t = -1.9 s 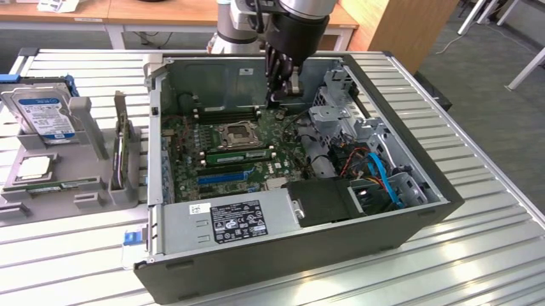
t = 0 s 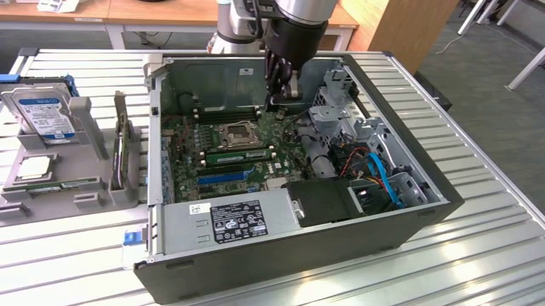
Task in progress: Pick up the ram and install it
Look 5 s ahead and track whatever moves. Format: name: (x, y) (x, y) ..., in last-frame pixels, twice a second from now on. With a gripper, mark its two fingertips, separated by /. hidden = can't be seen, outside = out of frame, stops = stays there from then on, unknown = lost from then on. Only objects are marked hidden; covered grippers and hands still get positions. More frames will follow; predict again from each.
black robot gripper: (272, 111)/(272, 108) (271, 113)/(271, 110) (271, 115)/(271, 112) (271, 117)/(271, 114) (270, 119)/(270, 115) (270, 120)/(270, 116) (270, 121)/(270, 117) (270, 122)/(270, 118) stops

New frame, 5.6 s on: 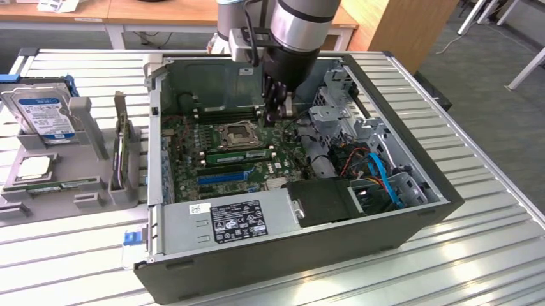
black robot gripper: (269, 127)/(269, 123) (269, 128)/(269, 124) (268, 129)/(268, 126) (268, 130)/(268, 127) (267, 132)/(267, 128) (267, 133)/(267, 130) (267, 135)/(267, 131) stops

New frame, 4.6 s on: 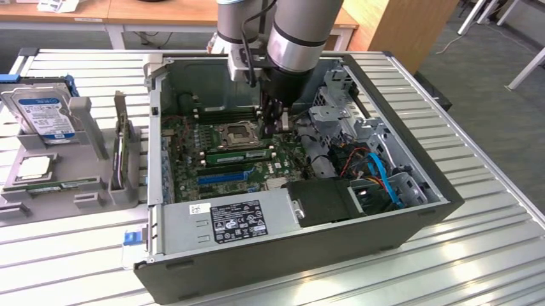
black robot gripper: (267, 138)/(267, 134) (270, 138)/(270, 134) (274, 138)/(274, 134) (276, 138)/(276, 134) (276, 139)/(276, 135) (275, 141)/(275, 137) (275, 143)/(275, 140) stops

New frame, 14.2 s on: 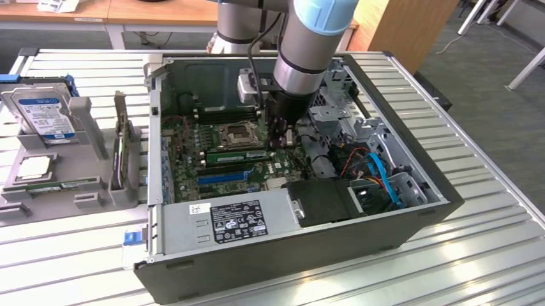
black robot gripper: (272, 150)/(272, 147) (272, 148)/(272, 145) (273, 146)/(273, 142) (273, 143)/(273, 140) (274, 141)/(274, 137) (269, 141)/(269, 137) (263, 141)/(263, 138) (253, 142)/(253, 139) (244, 143)/(244, 140) (239, 144)/(239, 140) (234, 144)/(234, 141)

